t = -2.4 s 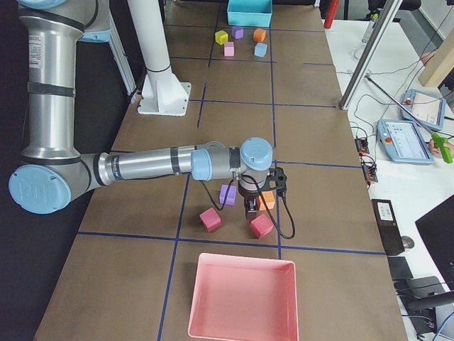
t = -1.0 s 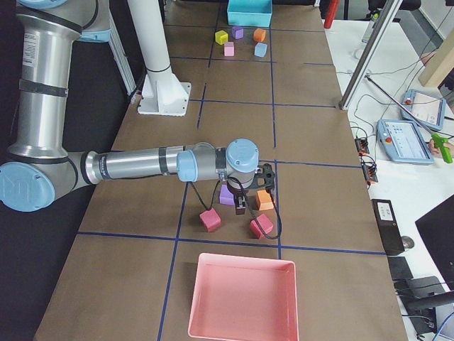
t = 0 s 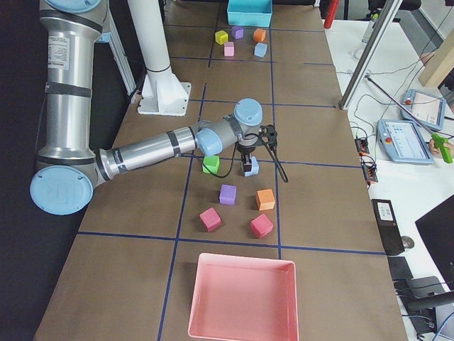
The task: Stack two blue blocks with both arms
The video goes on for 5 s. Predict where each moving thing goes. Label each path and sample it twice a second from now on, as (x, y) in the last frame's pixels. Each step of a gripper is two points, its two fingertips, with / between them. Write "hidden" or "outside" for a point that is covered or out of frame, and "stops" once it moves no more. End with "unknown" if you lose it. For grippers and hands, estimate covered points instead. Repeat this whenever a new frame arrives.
light blue block: (250, 166) (250, 166) (250, 166) (250, 166) (250, 166) (250, 166) (250, 166) (250, 166) (250, 166) (250, 166) (249, 144)
robot's right gripper: (243, 146)/(245, 166) (248, 142)/(251, 159) (251, 138)/(256, 154) (249, 143)/(253, 159) (250, 149)/(255, 163) (251, 151)/(255, 166) (252, 149)/(257, 163) (251, 155)/(255, 169) (248, 158)/(253, 172) (247, 161)/(250, 172) (252, 134)/(254, 143)

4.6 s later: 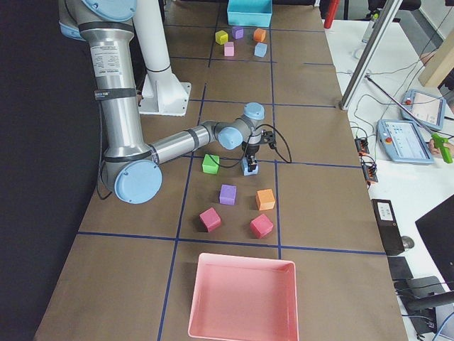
light blue block: (250, 166) (249, 139) (249, 112) (248, 98) (247, 98) (246, 97) (246, 97) hidden hidden hidden hidden
robot's left gripper: outside outside outside outside outside outside outside (260, 17)/(254, 21) (263, 34)/(258, 39) (264, 40)/(258, 46) (264, 43)/(258, 50)
robot's right gripper: (247, 161)/(250, 171) (251, 125)/(253, 133) (248, 95)/(247, 103) (248, 97)/(246, 103) (246, 96)/(245, 102) (245, 93)/(244, 101) (249, 81)/(248, 93) (248, 85)/(246, 101) (250, 106)/(249, 124) (249, 114)/(249, 132) (249, 116)/(249, 134)

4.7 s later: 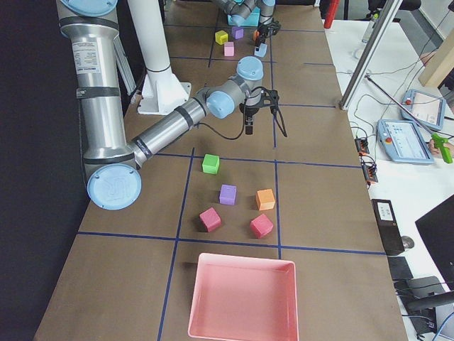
light blue block: (260, 50) (260, 50) (260, 54) (259, 62) (259, 69) hidden hidden hidden hidden hidden hidden
robot's left gripper: (263, 42)/(258, 49) (264, 43)/(259, 50) (263, 44)/(259, 51) (265, 49)/(262, 53) (260, 67)/(259, 71) (255, 80)/(254, 86) (250, 84)/(249, 90) (248, 85)/(247, 91) (246, 86)/(246, 91) (246, 86)/(246, 92) (247, 81)/(245, 92)
robot's right gripper: (249, 115)/(249, 133) (249, 116)/(249, 134) (249, 116)/(249, 135) (249, 118)/(249, 136) (249, 128)/(249, 147) (249, 132)/(250, 151) stops

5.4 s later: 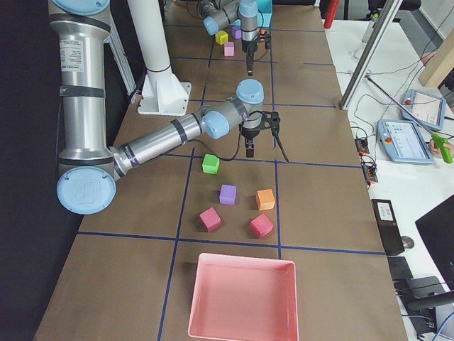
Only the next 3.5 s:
robot's left gripper: (252, 67)/(251, 77) (254, 37)/(252, 45) (261, 11)/(257, 18) outside outside outside outside outside
robot's right gripper: (249, 136)/(250, 155) (250, 140)/(251, 159) (255, 150)/(257, 171) (253, 179)/(258, 202) (247, 189)/(251, 213) stops

